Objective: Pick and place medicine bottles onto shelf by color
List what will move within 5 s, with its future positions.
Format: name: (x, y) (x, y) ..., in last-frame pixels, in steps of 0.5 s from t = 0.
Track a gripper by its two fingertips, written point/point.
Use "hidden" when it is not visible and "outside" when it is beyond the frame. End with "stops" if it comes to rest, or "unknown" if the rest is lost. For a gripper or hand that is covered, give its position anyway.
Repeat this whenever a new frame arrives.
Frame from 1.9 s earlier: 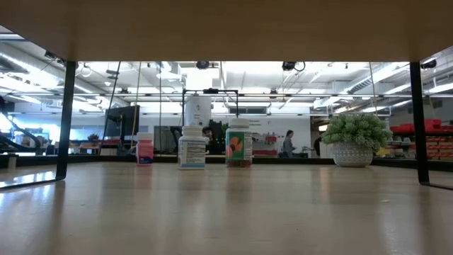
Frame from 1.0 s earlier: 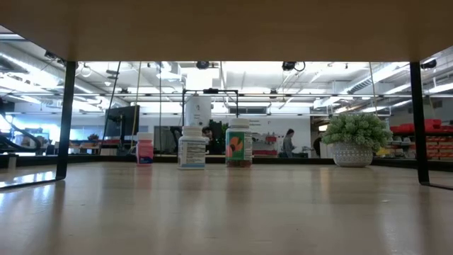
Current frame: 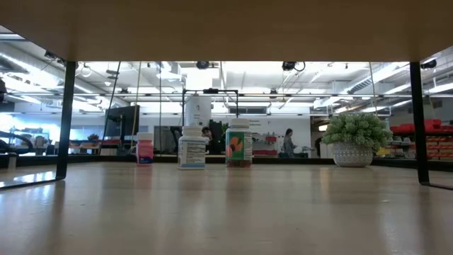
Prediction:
green-labelled bottle with white cap: (239, 143) (239, 143) (239, 143) (239, 143) (239, 143) (239, 143) (239, 143) (239, 143) (234, 138) (228, 111) (226, 68)
black robot gripper: outside (213, 73)/(217, 64) (224, 82)/(230, 76) (230, 98)/(239, 93) (234, 115)/(246, 112) (238, 120)/(252, 120) (235, 125)/(248, 126) (232, 127)/(243, 129) (230, 121)/(238, 122) (223, 112)/(229, 113) outside

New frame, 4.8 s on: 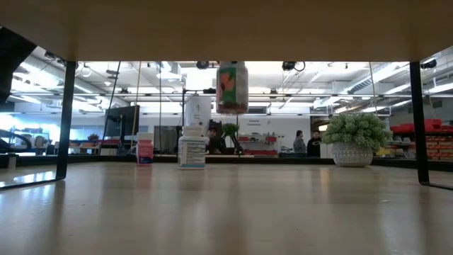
green-labelled bottle with white cap: (232, 84) (216, 42) hidden hidden hidden hidden hidden hidden hidden hidden hidden

